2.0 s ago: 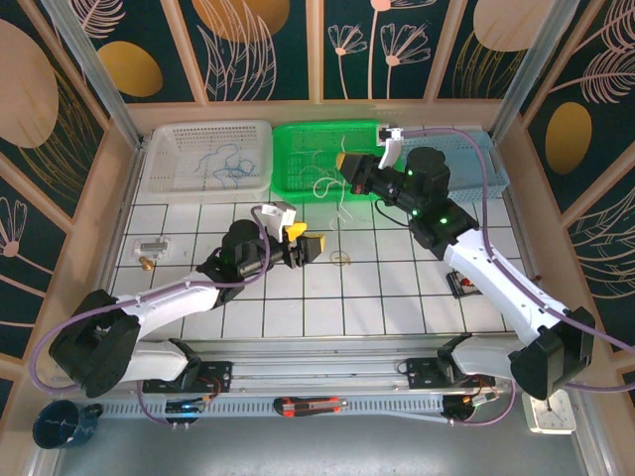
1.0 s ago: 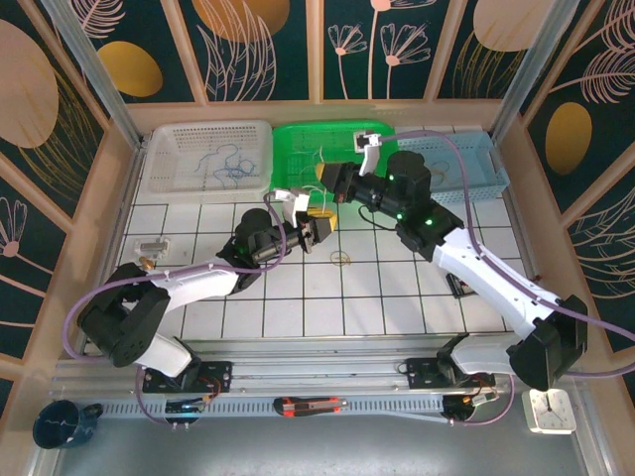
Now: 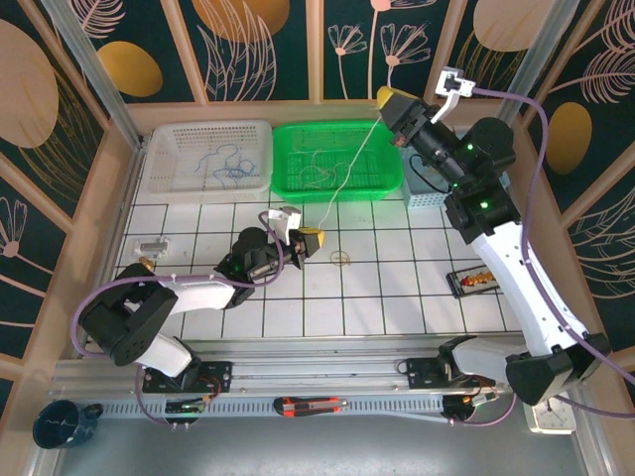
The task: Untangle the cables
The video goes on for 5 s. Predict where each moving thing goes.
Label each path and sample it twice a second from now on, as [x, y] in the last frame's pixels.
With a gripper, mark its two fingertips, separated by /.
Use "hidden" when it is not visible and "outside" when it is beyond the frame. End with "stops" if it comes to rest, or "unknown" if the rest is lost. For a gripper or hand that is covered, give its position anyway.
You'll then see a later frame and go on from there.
white cable: [347, 176] [328, 167] [338, 165] [335, 171] [333, 176] [340, 176] [333, 170] [327, 167] stops
robot's left gripper: [322, 233]/[322, 233] [319, 229]/[320, 230] [308, 224]/[322, 231] [302, 229]/[317, 235] [305, 227]/[317, 231] [311, 224]/[311, 224] [290, 212]/[290, 212] [295, 134]/[304, 134] [283, 156]/[310, 154] [269, 168]/[296, 166] [263, 211]/[287, 206]
robot's right gripper: [381, 91]/[381, 91] [341, 90]/[341, 90] [340, 80]/[340, 80] [341, 81]/[341, 81] [347, 81]/[347, 81] [363, 74]/[363, 74] [423, 54]/[423, 54] [388, 60]/[388, 60] [359, 79]/[360, 80] [334, 103]/[354, 106] [344, 203]/[358, 205]

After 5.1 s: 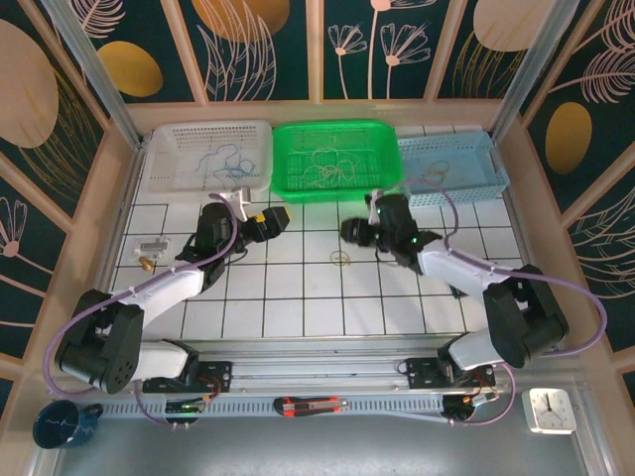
yellow cable: [340, 259] [340, 259] [337, 245] [332, 223] [331, 220] [331, 220] [342, 208] [337, 204] [333, 203] [331, 202] [347, 194]
robot's left gripper: [264, 217]/[287, 211] [281, 226]/[303, 222] [283, 226]/[305, 222] [287, 222]/[308, 218] [305, 215]/[316, 213] [317, 215]/[326, 213] [311, 216]/[321, 218] [320, 211]/[328, 215] [322, 208]/[328, 213] [325, 209]/[325, 209] [317, 225]/[317, 225]
robot's right gripper: [343, 227]/[356, 229] [341, 254]/[351, 255] [346, 258]/[346, 258] [342, 224]/[342, 224] [341, 219]/[341, 219] [340, 220]/[340, 220] [357, 202]/[357, 202] [346, 198]/[346, 198] [337, 203]/[337, 203] [336, 203]/[336, 203] [378, 180]/[378, 180]

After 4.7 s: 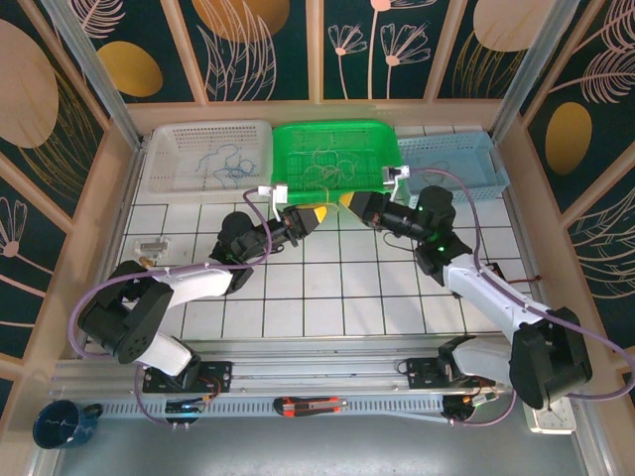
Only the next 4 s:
yellow cable: [329, 201] [359, 189] [388, 177] [417, 165] [435, 173] stops
robot's left gripper: [324, 209]/[324, 209] [310, 237]/[310, 237] [310, 234]/[311, 235] [303, 228]/[319, 234] [286, 221]/[307, 223] [205, 186]/[237, 177] [176, 218]/[212, 210] [168, 223]/[203, 217] [170, 216]/[205, 211]
robot's right gripper: [342, 199]/[342, 199] [405, 178]/[405, 178] [406, 181]/[406, 181] [446, 156]/[446, 156] [456, 138]/[468, 160] [447, 148]/[472, 167] [445, 200]/[478, 215] [436, 219]/[470, 227] [433, 213]/[467, 219]

